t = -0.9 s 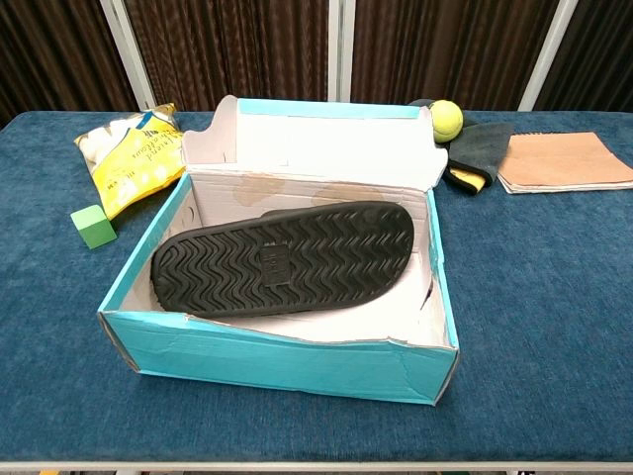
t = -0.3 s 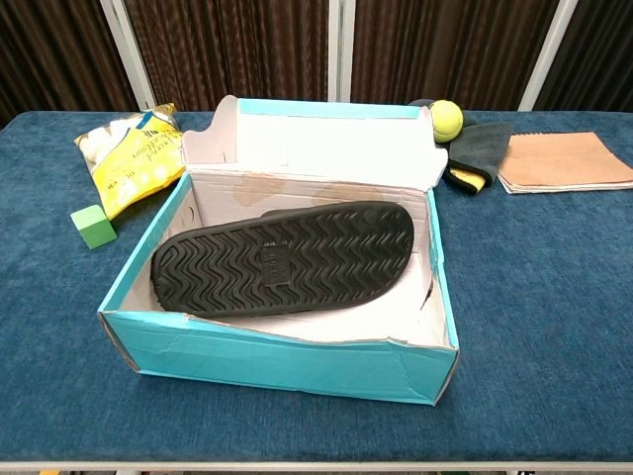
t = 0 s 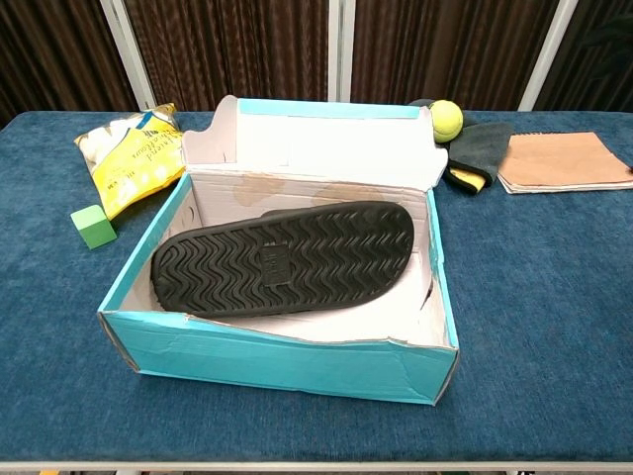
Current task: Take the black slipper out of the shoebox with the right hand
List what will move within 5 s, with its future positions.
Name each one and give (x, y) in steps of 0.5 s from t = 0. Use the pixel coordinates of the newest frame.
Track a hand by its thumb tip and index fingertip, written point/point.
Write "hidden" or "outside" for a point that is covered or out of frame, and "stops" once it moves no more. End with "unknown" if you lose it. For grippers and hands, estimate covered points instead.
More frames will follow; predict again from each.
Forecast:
black slipper: (283, 258) (283, 258) (283, 258) (283, 258) (283, 257) (283, 258) (284, 265) (287, 255) (292, 242) (318, 262) (319, 264)
turquoise shoebox: (289, 256) (289, 256) (289, 256) (289, 256) (289, 254) (289, 255) (289, 256) (289, 253) (289, 248) (312, 270) (317, 282)
five-fingered robot hand: (629, 170)/(584, 43) (454, 220)/(378, 113) (347, 243)/(272, 153) (289, 267)/(215, 186) (276, 278)/(208, 202) (278, 294)/(210, 224) (281, 282)/(234, 231) (275, 265)/(241, 220) (272, 253)/(242, 204) (296, 276)/(262, 231) (297, 281)/(258, 235)

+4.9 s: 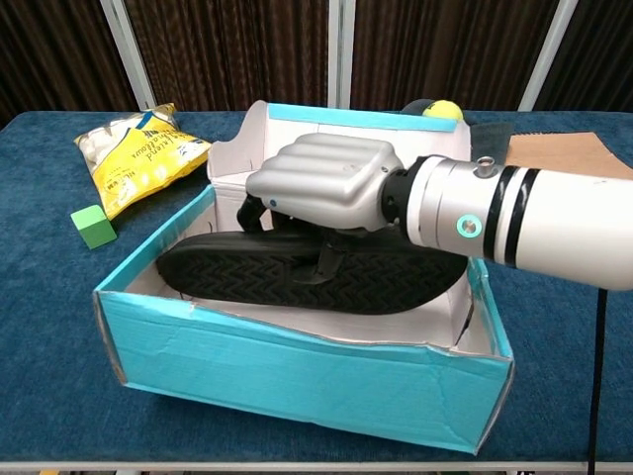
black slipper: (318, 264) (325, 264) (329, 249) (336, 249) (338, 252) (325, 200) (353, 110) (533, 46) (604, 84) (580, 176) (578, 200)
turquoise shoebox: (315, 282) (327, 282) (332, 267) (341, 263) (346, 273) (341, 272) (344, 266) stops
five-fingered robot hand: (296, 280)/(257, 234) (304, 283)/(262, 238) (308, 266)/(269, 224) (316, 267)/(277, 227) (320, 271)/(280, 231) (315, 217)/(273, 166) (350, 126)/(305, 63) (493, 35)/(445, 0) outside (599, 183)/(572, 118) outside

